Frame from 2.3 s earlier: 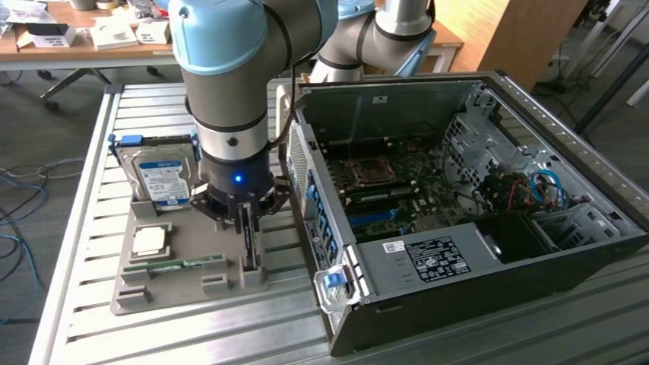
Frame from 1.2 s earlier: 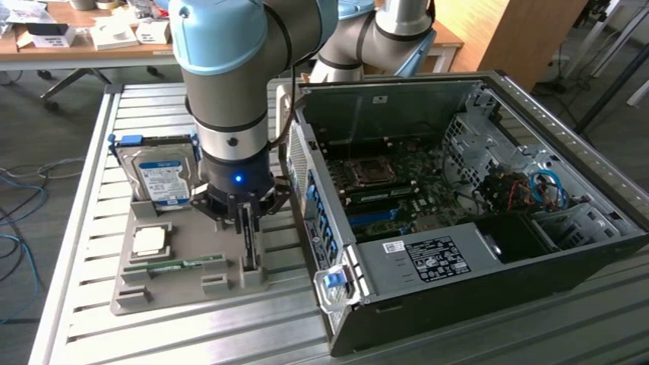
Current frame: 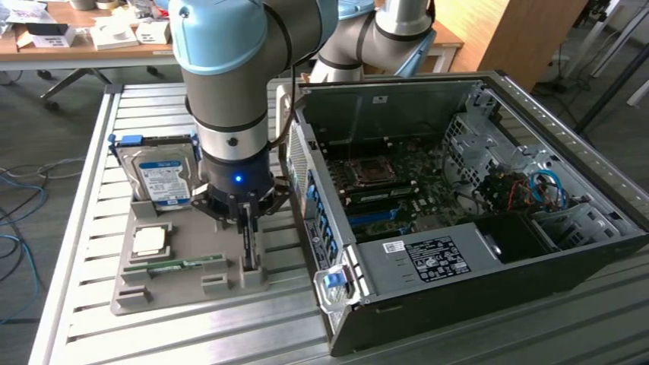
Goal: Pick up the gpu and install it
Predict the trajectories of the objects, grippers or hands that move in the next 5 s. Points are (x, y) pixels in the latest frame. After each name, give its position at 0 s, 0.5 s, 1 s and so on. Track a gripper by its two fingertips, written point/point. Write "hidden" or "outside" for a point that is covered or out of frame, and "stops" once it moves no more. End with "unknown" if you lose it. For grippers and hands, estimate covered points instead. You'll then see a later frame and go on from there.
graphics card: (247, 233) (247, 233) (247, 233) (247, 231) (246, 228) (246, 223) (246, 215) (245, 208) (244, 200) (244, 192) (243, 183)
gripper: (250, 242)/(239, 244) (250, 242)/(239, 244) (250, 242)/(239, 244) (250, 241)/(239, 242) (250, 237)/(239, 238) (249, 232)/(238, 233) (249, 225)/(237, 226) (248, 218)/(237, 219) (248, 210)/(236, 211) (247, 203)/(235, 204) (247, 194)/(235, 196)

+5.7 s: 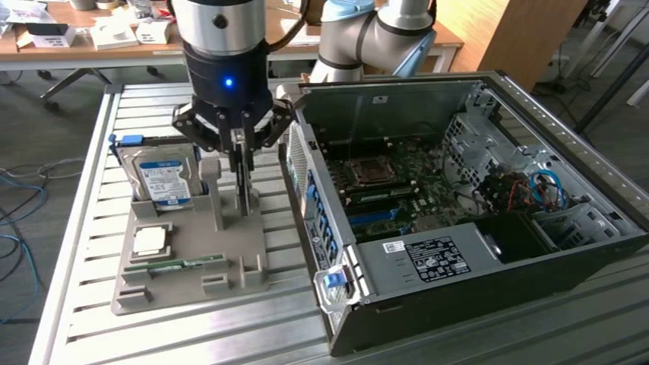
graphics card: (242, 171) (242, 161) (241, 151) (240, 142) (239, 133) (239, 120) (239, 113) (238, 108) (242, 108) stops
gripper: (246, 183)/(234, 184) (245, 173)/(233, 174) (245, 165)/(232, 166) (244, 157)/(232, 157) (244, 147)/(231, 148) (244, 138)/(231, 138) (244, 130)/(231, 131) stops

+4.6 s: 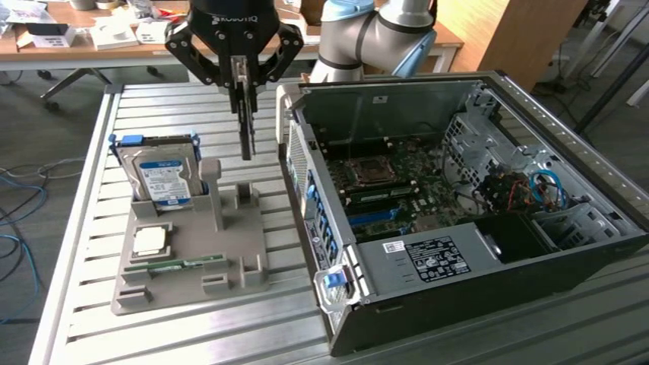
graphics card: (244, 107) (247, 107) (254, 107) (269, 105) (280, 104) (284, 104) (285, 105) (286, 105) (290, 105) (305, 104) (322, 103)
gripper: (249, 128)/(236, 129) (249, 128)/(236, 129) (258, 127)/(245, 128) (272, 124)/(259, 125) (284, 123)/(272, 123) (285, 124)/(272, 125) (284, 126)/(271, 126) (284, 126)/(271, 126) (289, 126)/(276, 126) (303, 125)/(290, 125) (319, 123)/(307, 123)

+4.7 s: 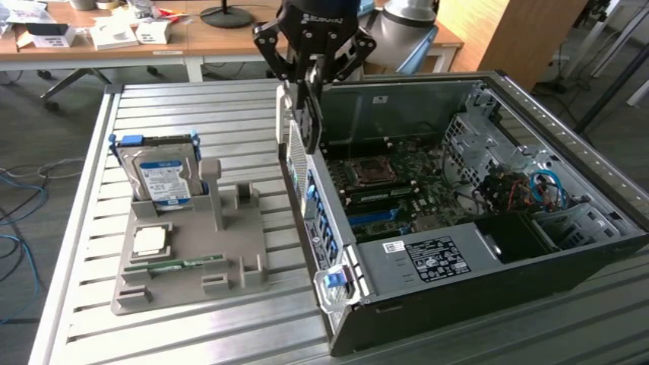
graphics card: (311, 103) (328, 102) (344, 101) (356, 99) (366, 97) (379, 96) (394, 95) (406, 94) (416, 93) (423, 92) (430, 91)
gripper: (309, 124)/(297, 124) (326, 122)/(314, 122) (342, 120)/(331, 121) (354, 119)/(343, 119) (365, 118)/(354, 118) (376, 116)/(365, 117) (390, 115)/(379, 115) (404, 114)/(394, 114) (417, 112)/(407, 113) stops

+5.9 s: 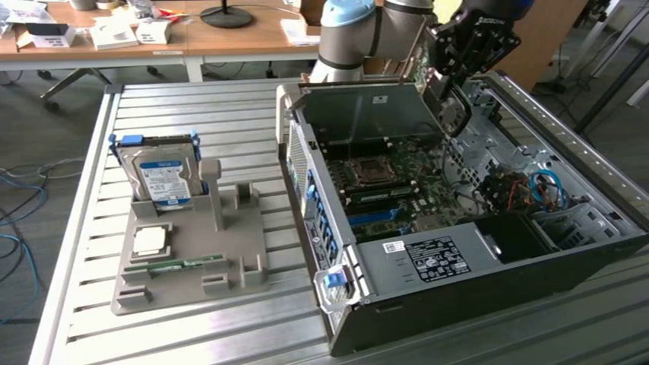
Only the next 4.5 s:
graphics card: (442, 89) (446, 88) (449, 88) (451, 87) (453, 87) stops
gripper: (445, 110)/(435, 110) (450, 109)/(441, 110) (451, 109)/(441, 110) (451, 109)/(441, 110) (455, 109)/(446, 110) stops

